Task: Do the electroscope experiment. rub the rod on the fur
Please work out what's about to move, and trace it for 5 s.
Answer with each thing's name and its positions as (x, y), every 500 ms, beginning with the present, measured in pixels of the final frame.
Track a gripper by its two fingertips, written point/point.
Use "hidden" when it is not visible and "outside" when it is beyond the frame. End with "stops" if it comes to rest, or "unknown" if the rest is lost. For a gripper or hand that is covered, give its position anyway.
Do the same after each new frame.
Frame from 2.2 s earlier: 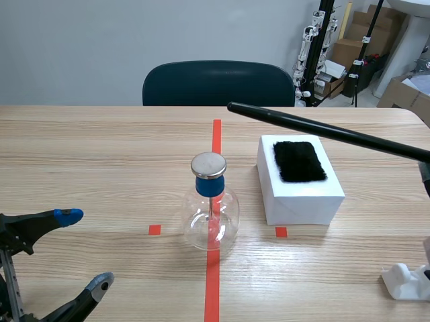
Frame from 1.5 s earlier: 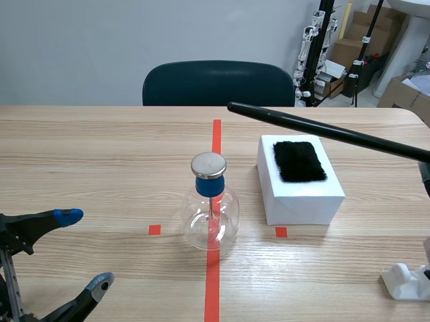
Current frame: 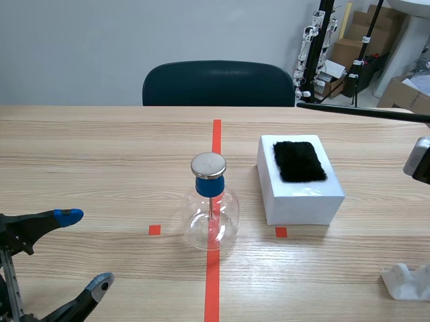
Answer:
black rod: (378, 114) (376, 125) (376, 132) (373, 138) (364, 137) (367, 139) (366, 143) (369, 146) (373, 146) (366, 142) (358, 142)
robot's right gripper: outside outside outside outside (423, 119)/(422, 113) outside outside (421, 127)/(420, 121) (421, 133)/(420, 127) outside (428, 123)/(428, 116)

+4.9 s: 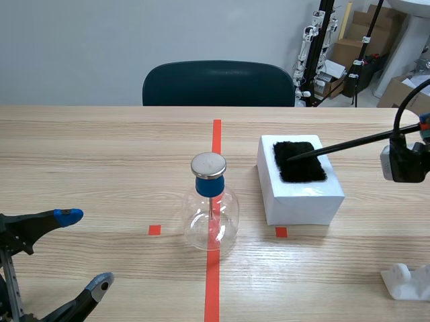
black rod: (359, 142) (351, 144) (370, 140) (359, 144) (355, 145) (367, 139) (373, 139) (368, 135) (361, 118) (355, 100) (328, 113)
robot's right gripper: (419, 126)/(419, 119) (411, 128)/(411, 122) (426, 126)/(425, 120) outside outside (417, 129)/(416, 122) (420, 128)/(419, 122) outside outside outside outside

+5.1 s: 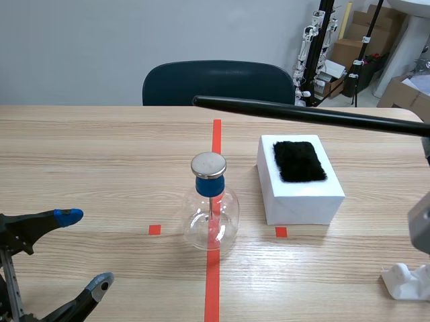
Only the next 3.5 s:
black rod: (321, 117) (308, 124) (308, 125) stops
robot's right gripper: outside (428, 134)/outside (427, 134)/outside (426, 134)/outside (426, 134)/outside (427, 133)/outside (427, 133)/outside (424, 137)/outside

